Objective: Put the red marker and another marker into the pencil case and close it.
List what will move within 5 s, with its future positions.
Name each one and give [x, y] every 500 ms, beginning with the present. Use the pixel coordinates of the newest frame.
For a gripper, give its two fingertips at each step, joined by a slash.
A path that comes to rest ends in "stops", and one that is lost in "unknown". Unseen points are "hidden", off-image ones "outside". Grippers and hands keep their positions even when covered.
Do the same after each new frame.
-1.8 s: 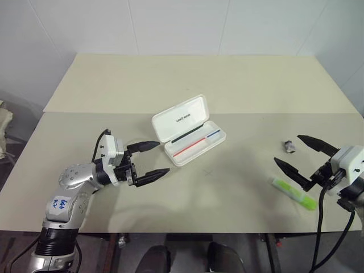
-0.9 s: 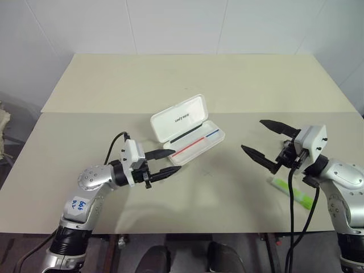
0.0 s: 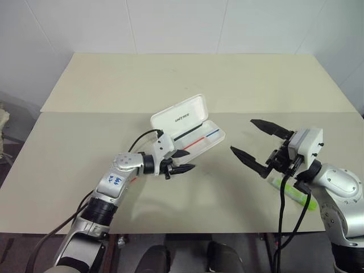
white pencil case: [188, 130] [187, 129] [195, 132] [198, 145] [202, 154] stops
left gripper: [191, 154]/[196, 165] [191, 155]/[197, 166] [191, 159]/[194, 162] [188, 171]/[190, 175] [189, 180]/[190, 185] [193, 183]/[194, 192] [185, 179]/[188, 194] [161, 169]/[169, 190] [130, 164]/[143, 189] [107, 180]/[122, 201] [116, 181]/[125, 192]
right gripper: [250, 121]/[230, 147] [250, 134]/[238, 162] [254, 133]/[244, 164] [254, 132]/[243, 163] [253, 133]/[242, 162] [250, 133]/[240, 163] [245, 134]/[236, 164] [237, 136]/[232, 166] [231, 137]/[229, 167] [227, 140]/[226, 170] [228, 153]/[232, 185]

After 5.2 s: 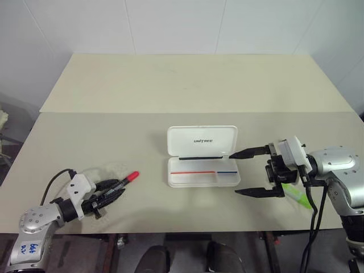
red and black marker: [116, 189] [128, 176] [154, 169] [176, 162] [197, 162] [199, 168] [198, 168] [198, 168] [196, 168] [193, 168] [192, 168]
green highlighter: [291, 192] [291, 192] [291, 192] [293, 193] [293, 193] [293, 193] [293, 193] [293, 193] [290, 192] [285, 190] [264, 170]
small gray eraser: hidden hidden [287, 144] [289, 146] [289, 146] [289, 146] [289, 146] [289, 146] [285, 145] [279, 143] [277, 142]
left gripper: [119, 181]/[126, 189] [133, 172]/[138, 178] [160, 164]/[162, 172] [181, 158]/[183, 165] [200, 157]/[201, 167] [204, 158]/[205, 175] [195, 154]/[199, 181] [169, 154]/[171, 185] [160, 151]/[163, 183] [156, 148]/[159, 180] [152, 148]/[158, 178]
right gripper: [229, 158]/[234, 191] [231, 152]/[235, 184] [242, 150]/[239, 180] [255, 152]/[249, 182] [256, 153]/[246, 183] [255, 153]/[244, 182] [261, 153]/[250, 182] [287, 164]/[278, 189] [290, 171]/[283, 190] [287, 181]/[282, 194] [272, 168]/[267, 179]

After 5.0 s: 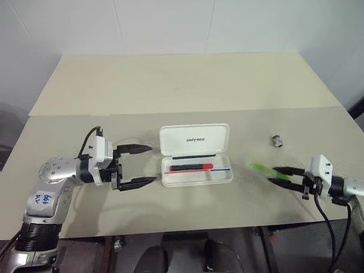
green highlighter: [264, 170] [212, 167] [190, 172] [191, 177] stops
small gray eraser: [277, 142] [280, 142] [280, 142] [277, 141] [276, 140] hidden [279, 142] [279, 142] [277, 141] [267, 144] [248, 155]
left gripper: [152, 148]/[158, 178] [148, 154]/[154, 183] [144, 161]/[150, 191] [145, 160]/[151, 190] [149, 158]/[154, 188] [155, 156]/[161, 185] [163, 154]/[168, 183] [166, 153]/[171, 182] [166, 152]/[172, 182] [166, 152]/[171, 182] [163, 154]/[167, 183]
right gripper: [272, 168]/[267, 179] [216, 162]/[214, 175] [189, 166]/[189, 179] [187, 163]/[190, 186] [197, 147]/[198, 175] [232, 134]/[224, 152] [262, 134]/[251, 138] [281, 137]/[268, 140] [282, 140]/[271, 144] [270, 144]/[264, 147] [252, 154]/[248, 159]

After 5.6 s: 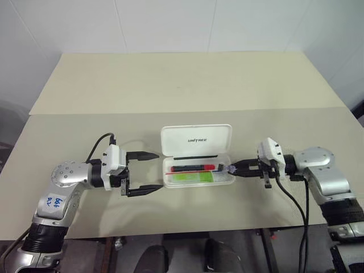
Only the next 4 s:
white pencil case: [196, 156] [196, 156] [196, 156] [196, 156] [196, 156] [196, 156] [199, 168] stops
small gray eraser: [226, 168] [224, 173] [222, 175] [222, 175] [222, 175] [222, 175] [222, 175] hidden hidden
left gripper: [160, 156]/[163, 185] [161, 157]/[165, 186] [159, 155]/[164, 185] [151, 150]/[156, 174] [145, 144]/[146, 146] [167, 134]/[168, 136] [180, 147]/[181, 148] [190, 171]/[190, 172] [192, 170]/[192, 172]
right gripper: [230, 165]/[229, 173] [226, 168]/[226, 178] [224, 155]/[227, 181] [242, 138]/[243, 168] [246, 144]/[247, 173] [245, 140]/[244, 169] [243, 140]/[243, 169] [243, 138]/[241, 167] [242, 139]/[239, 168]

